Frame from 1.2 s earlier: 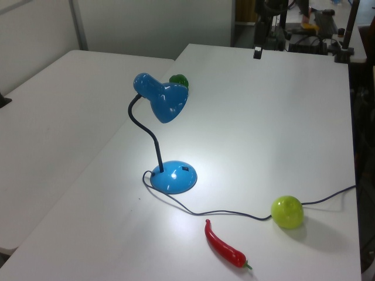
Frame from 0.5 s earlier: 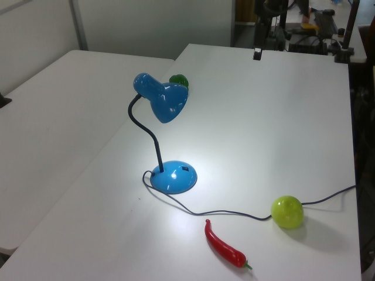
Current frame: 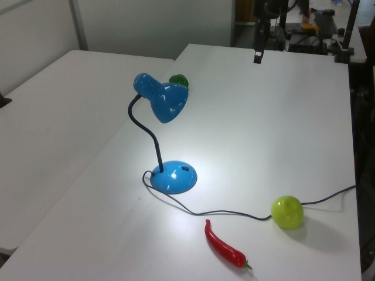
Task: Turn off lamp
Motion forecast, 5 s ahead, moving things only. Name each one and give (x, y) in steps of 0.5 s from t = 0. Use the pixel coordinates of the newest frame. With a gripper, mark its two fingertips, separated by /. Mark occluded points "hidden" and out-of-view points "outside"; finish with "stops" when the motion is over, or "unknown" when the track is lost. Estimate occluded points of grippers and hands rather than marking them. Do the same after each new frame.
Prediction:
gripper: (259, 57)/(257, 63) (258, 62)/(258, 62) (252, 73)/(252, 73) (243, 98)/(243, 98) (235, 122)/(235, 122) (219, 141)/(219, 141) (205, 155)/(205, 155) (196, 161)/(196, 161) (188, 164)/(188, 164) (189, 168)/(189, 169) (185, 167)/(185, 167)

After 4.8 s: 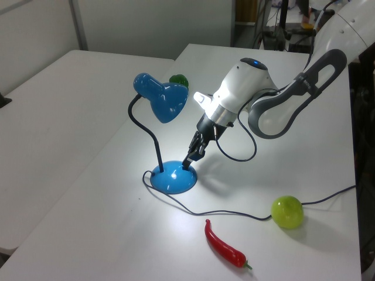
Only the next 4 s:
gripper: (185, 165)/(185, 166) (185, 167)/(185, 167) (186, 168)/(186, 169) (200, 171)/(200, 172) (235, 144)/(235, 150) (265, 93)/(264, 106) (272, 51)/(264, 60) (260, 48)/(253, 57) (258, 52)/(253, 60)

